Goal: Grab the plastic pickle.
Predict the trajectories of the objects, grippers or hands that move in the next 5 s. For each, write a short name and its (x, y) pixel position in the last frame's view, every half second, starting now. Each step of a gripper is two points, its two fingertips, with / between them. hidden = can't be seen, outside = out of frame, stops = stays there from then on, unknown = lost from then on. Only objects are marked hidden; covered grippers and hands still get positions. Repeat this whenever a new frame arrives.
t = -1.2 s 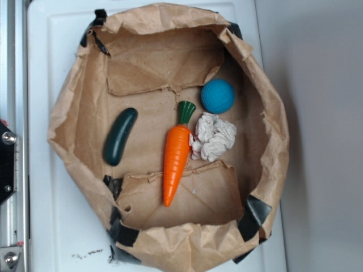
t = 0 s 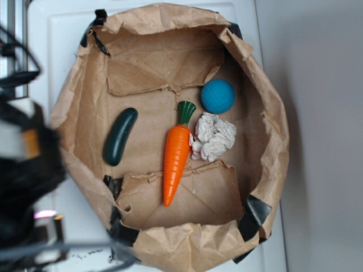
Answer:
black robot gripper: (48, 227)/(37, 147) (105, 191)/(95, 110) (116, 182)/(104, 102) (129, 166)/(105, 97) (141, 158)/(110, 100) (148, 154)/(114, 105) (146, 154)/(109, 108) (143, 153)/(105, 110) (136, 155)/(105, 124) (127, 149)/(111, 135) (127, 143)/(110, 127)

